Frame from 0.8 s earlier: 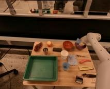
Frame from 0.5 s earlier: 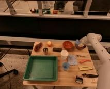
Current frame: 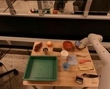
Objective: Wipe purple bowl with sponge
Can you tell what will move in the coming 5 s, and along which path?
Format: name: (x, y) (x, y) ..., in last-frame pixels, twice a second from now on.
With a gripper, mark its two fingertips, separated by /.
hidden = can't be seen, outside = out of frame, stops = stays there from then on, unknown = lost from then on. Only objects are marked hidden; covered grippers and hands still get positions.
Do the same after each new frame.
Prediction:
blue sponge: (78, 44) (80, 43) (80, 42) (78, 40) (78, 42) (78, 43) (80, 44) (80, 43) (79, 41) (78, 41) (78, 42)
robot's right gripper: (80, 44)/(80, 43) (82, 43)/(82, 43) (82, 42)/(83, 41) (81, 40)/(81, 40) (79, 42)/(79, 41) (80, 43)/(80, 43) (82, 44)/(82, 43) (83, 43)/(83, 43) (82, 40)/(82, 40) (80, 40)/(80, 40) (80, 42)/(80, 41)

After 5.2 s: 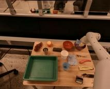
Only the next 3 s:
robot's right gripper: (80, 42)/(80, 41) (81, 43)/(81, 43) (82, 43)/(82, 42) (81, 42)/(82, 41) (81, 43)/(82, 40) (81, 46)/(82, 37) (81, 46)/(83, 37)

